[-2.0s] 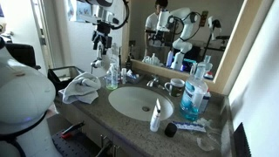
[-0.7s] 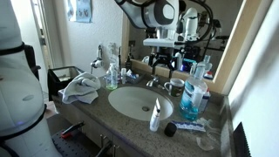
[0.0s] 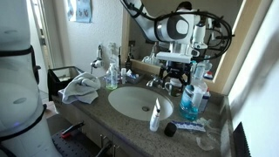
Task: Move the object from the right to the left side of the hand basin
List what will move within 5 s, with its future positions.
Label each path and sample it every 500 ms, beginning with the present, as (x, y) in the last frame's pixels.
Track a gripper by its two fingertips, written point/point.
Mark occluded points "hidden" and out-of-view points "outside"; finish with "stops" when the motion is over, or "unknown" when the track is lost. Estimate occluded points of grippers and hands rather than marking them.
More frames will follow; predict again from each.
gripper: (181, 92)/(164, 88) (181, 98)/(164, 93) (182, 107)/(165, 101) (185, 115)/(167, 109) (185, 117)/(167, 111) (185, 121)/(167, 115) (181, 126)/(164, 120) (176, 126)/(168, 123) (172, 124)/(172, 123) (173, 123)/(172, 122) (176, 116)/(175, 116)

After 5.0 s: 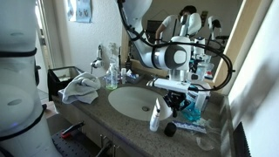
blue and white patterned strip packet: (190, 127) (190, 127) (190, 127) (190, 127) (190, 127) (190, 127) (194, 128) (194, 128) (192, 125) (190, 120) (188, 113)
gripper: (176, 116)/(175, 116) (180, 119)/(171, 116) (184, 121)/(166, 116) (186, 123)/(169, 119) (187, 124)/(170, 120) (183, 124)/(174, 122) (178, 123)/(178, 123) (178, 123)/(178, 123) (176, 116)/(176, 116) (177, 109)/(177, 109) (178, 100)/(178, 100)

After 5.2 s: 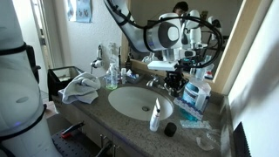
blue and white patterned strip packet: (188, 109) (171, 97) (149, 82) (141, 78) (133, 73) (127, 70) (124, 69) (120, 69) (117, 69) (118, 66) (119, 65)
gripper: (177, 96)/(177, 96) (165, 85)/(165, 85) (144, 71)/(144, 71) (131, 60)/(131, 60) (126, 58)/(126, 58) (122, 60)/(122, 60) (118, 59)/(118, 59) (112, 59)/(112, 59) (110, 59)/(110, 59) (113, 56)/(113, 56) (115, 55)/(115, 55)

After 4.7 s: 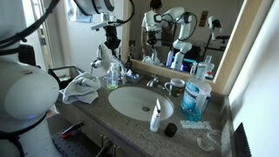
blue and white patterned strip packet: (119, 65) (119, 65) (119, 65) (119, 65) (117, 66) (117, 68) (116, 69) (116, 69) (116, 71) (115, 73) (113, 74)
gripper: (114, 55)/(114, 55) (115, 55)/(115, 55) (114, 55)/(114, 55) (112, 56)/(112, 56) (111, 57)/(111, 57) (110, 60)/(110, 60) (109, 62)/(109, 62) (109, 60)/(109, 60) (110, 62)/(110, 62) (107, 64)/(107, 64) (105, 66)/(105, 66)

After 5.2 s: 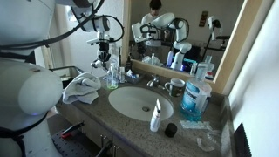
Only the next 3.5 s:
blue and white patterned strip packet: (113, 75) (112, 76) (111, 78) (110, 78) stops
gripper: (105, 67)/(104, 67) (105, 69)/(105, 69) (104, 71)/(104, 71) (104, 71)/(104, 71) (104, 72)/(103, 71) (107, 70)/(103, 69) (108, 62)/(103, 61) (111, 49)/(106, 47)

